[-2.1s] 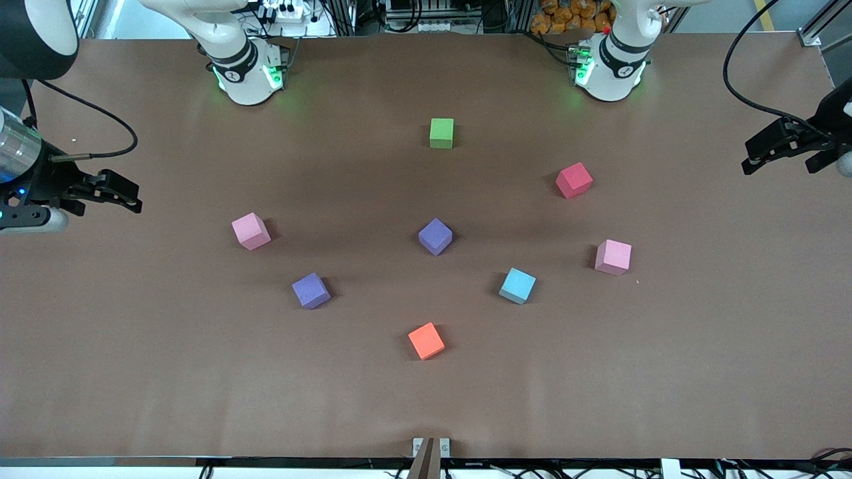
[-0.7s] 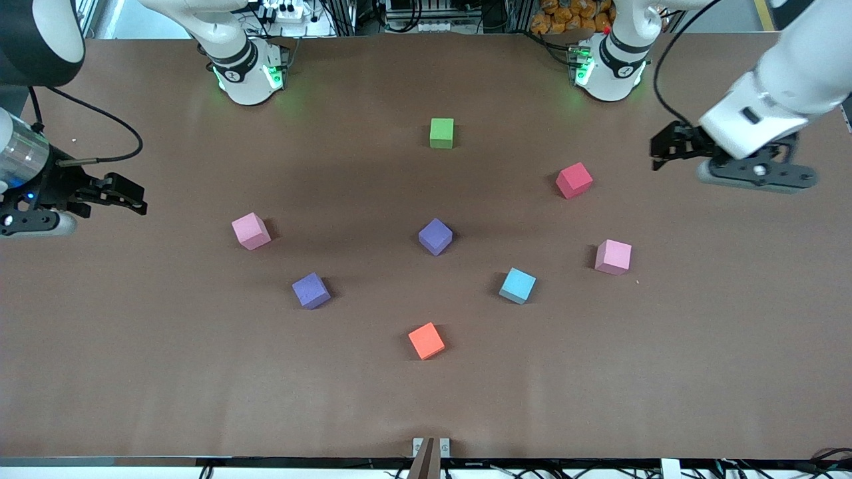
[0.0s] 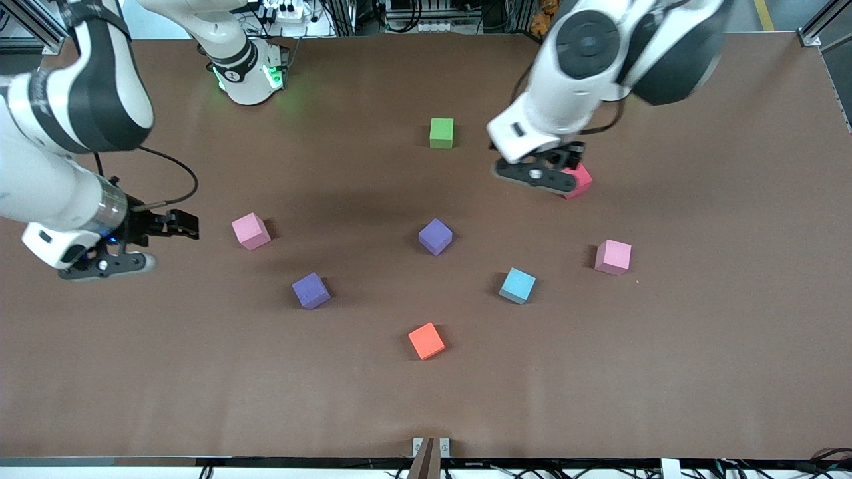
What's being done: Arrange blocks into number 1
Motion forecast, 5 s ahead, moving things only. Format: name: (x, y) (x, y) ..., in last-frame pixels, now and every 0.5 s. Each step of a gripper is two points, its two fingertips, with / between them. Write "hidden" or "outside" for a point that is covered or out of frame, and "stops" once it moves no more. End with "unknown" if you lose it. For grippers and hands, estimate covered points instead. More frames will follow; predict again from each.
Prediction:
purple block: (435, 237) (435, 237) (435, 237) (435, 237) (435, 237) (435, 237) (435, 237) (435, 236) (441, 215) (447, 183) (445, 168)
robot's left gripper: (504, 157)/(550, 168) (454, 155)/(496, 159) (434, 175)/(473, 176) (423, 208)/(459, 213) (422, 216)/(455, 227) (419, 221)/(449, 237) (419, 224)/(448, 240) (420, 228)/(438, 239) (440, 215)/(460, 219) (436, 174)/(455, 175) (434, 164)/(453, 165)
robot's right gripper: (151, 243)/(197, 236) (196, 271)/(237, 257) (241, 285)/(279, 268) (279, 289)/(313, 273) (288, 293)/(321, 277) (287, 297)/(319, 281) (292, 297)/(324, 280) (294, 299)/(326, 282) (294, 302)/(326, 285) (298, 300)/(318, 290) (301, 299)/(324, 293)

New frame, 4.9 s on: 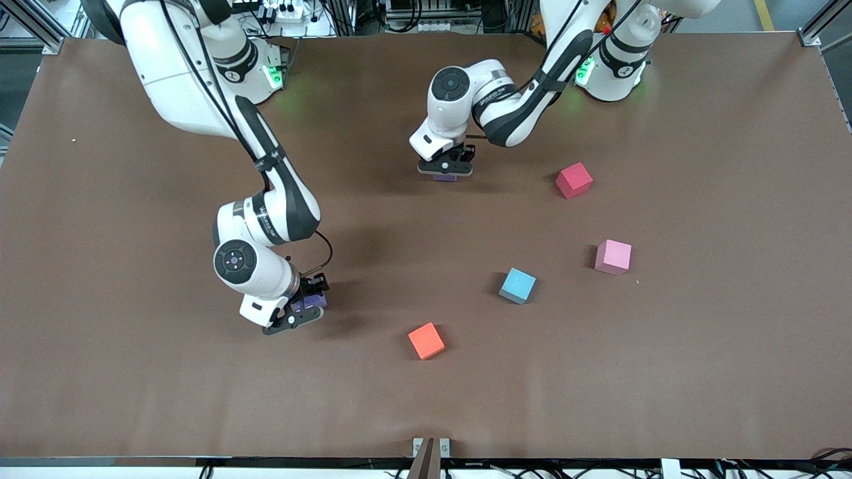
purple block: (310, 298) (316, 283) (319, 260) (324, 239) (345, 222) hidden hidden hidden hidden hidden hidden
robot's left gripper: (435, 165)/(454, 166) (433, 160)/(452, 162) (429, 154)/(448, 155) (426, 151)/(450, 152) (424, 164)/(459, 164) (472, 205)/(511, 204) (528, 258)/(570, 261) (512, 280)/(551, 293) (499, 280)/(535, 293) stops
robot's right gripper: (299, 301)/(320, 293) (303, 285)/(327, 283) (309, 256)/(332, 257) (313, 236)/(336, 237) (335, 219)/(357, 220) (368, 211)/(390, 210) (415, 200)/(436, 197) (427, 188)/(447, 184) (430, 174)/(450, 171) (426, 172)/(456, 167) (404, 185)/(439, 184)

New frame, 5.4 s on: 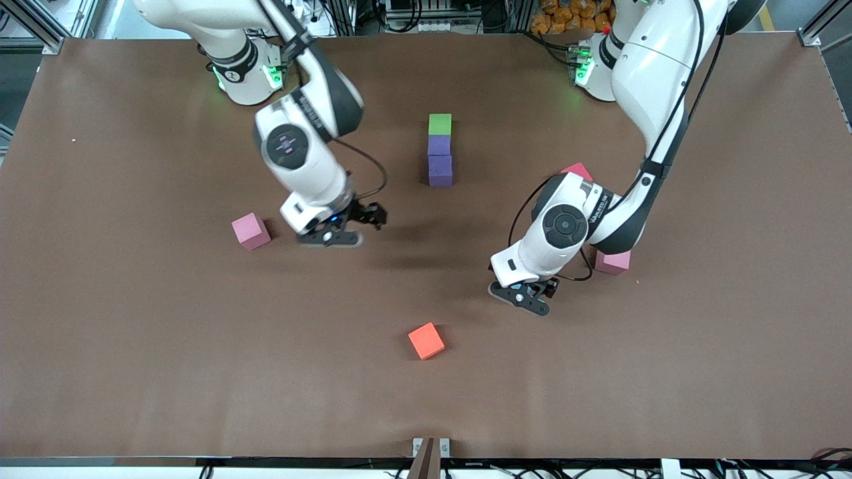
pink block: (250, 232) (250, 232) (250, 232) (250, 232) (251, 232) (252, 232) (253, 232) (254, 233) (252, 235) (253, 238) (271, 245)
robot's left gripper: (499, 277)/(533, 293) (499, 277)/(533, 292) (503, 277)/(536, 292) (504, 279)/(537, 294) (508, 283)/(530, 292) (496, 279)/(518, 285) (467, 247)/(489, 248) (443, 212)/(465, 212) (433, 197)/(454, 198) (430, 193)/(450, 194) (428, 192)/(452, 194)
robot's right gripper: (341, 226)/(377, 226) (261, 258)/(297, 248) (244, 246)/(278, 233) (232, 243)/(266, 229) (228, 244)/(260, 230) (232, 244)/(264, 230) (236, 242)/(268, 228) (239, 239)/(269, 225) (240, 239)/(264, 228) (240, 241)/(261, 232) (258, 248)/(281, 244)

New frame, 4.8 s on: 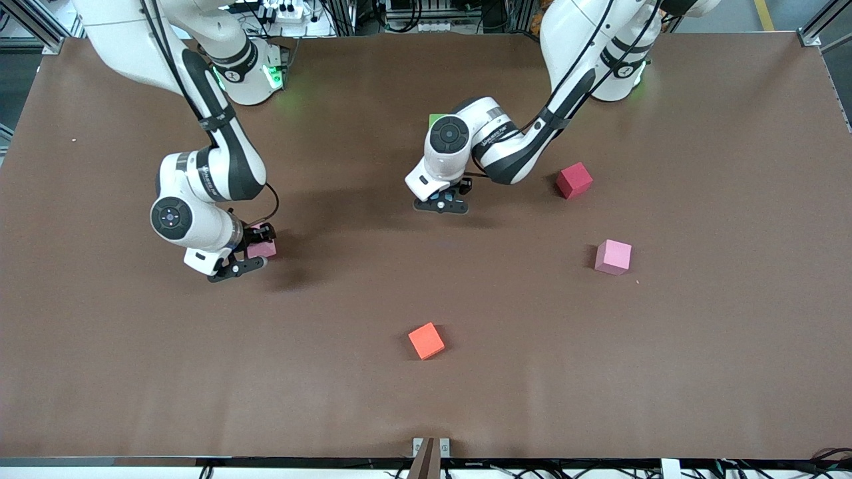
pink block: (261, 242) (283, 248) (320, 245) hidden hidden hidden hidden hidden hidden hidden (445, 210)
robot's left gripper: (429, 192)/(450, 194) (425, 193)/(458, 195) (466, 216)/(506, 212) (566, 250)/(610, 243) (664, 257)/(712, 249) (713, 239)/(765, 237) (747, 206)/(801, 202) (757, 202)/(812, 198) (743, 202)/(799, 199) (747, 199)/(804, 196) (751, 197)/(809, 195)
robot's right gripper: (247, 247)/(269, 239) (272, 248)/(295, 245) (307, 242)/(331, 241) (372, 243)/(396, 240) (413, 231)/(436, 228) (424, 222)/(446, 219) (432, 214)/(453, 210) (431, 211)/(456, 207) (426, 216)/(460, 210) (364, 244)/(404, 242) (265, 243)/(310, 242)

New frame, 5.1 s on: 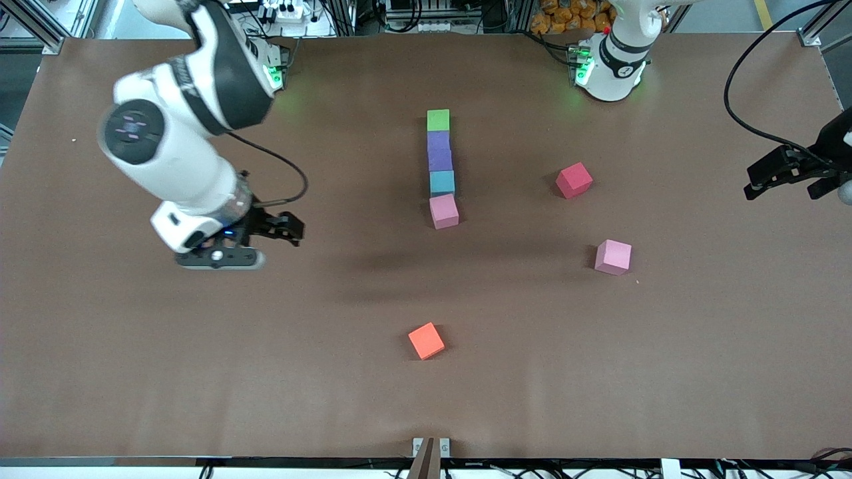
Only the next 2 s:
robot's left gripper: (749, 196)/(808, 194) (749, 191)/(809, 190) (739, 184)/(800, 184) (736, 182)/(798, 183) (744, 183)/(805, 182)
robot's right gripper: (253, 242)/(299, 242) (156, 235)/(205, 233) (98, 224)/(149, 222) (83, 224)/(135, 223) (76, 221)/(128, 223)

